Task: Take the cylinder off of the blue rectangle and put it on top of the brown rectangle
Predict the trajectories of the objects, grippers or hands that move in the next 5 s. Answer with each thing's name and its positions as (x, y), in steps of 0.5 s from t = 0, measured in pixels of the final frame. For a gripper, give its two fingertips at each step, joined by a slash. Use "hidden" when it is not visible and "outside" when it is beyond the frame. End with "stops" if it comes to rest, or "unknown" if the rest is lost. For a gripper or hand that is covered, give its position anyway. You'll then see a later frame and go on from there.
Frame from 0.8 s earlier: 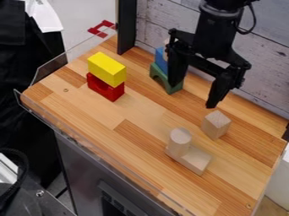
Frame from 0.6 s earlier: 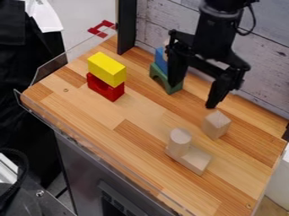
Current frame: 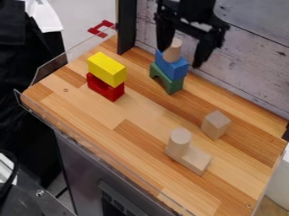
wooden cylinder: (173, 50) (173, 50) (172, 50) (171, 49) (169, 49) (172, 53) (185, 91) (202, 122) (217, 134) (207, 149) (203, 153)
black robot gripper: (162, 51)/(195, 67) (153, 38)/(185, 51) (147, 38)/(177, 50) (149, 43)/(175, 54) (152, 46)/(172, 54) (156, 51)/(176, 59) (166, 91)/(189, 101) (182, 122)/(205, 135) (197, 134)/(220, 149) (189, 149)/(212, 165) (187, 154)/(209, 169)

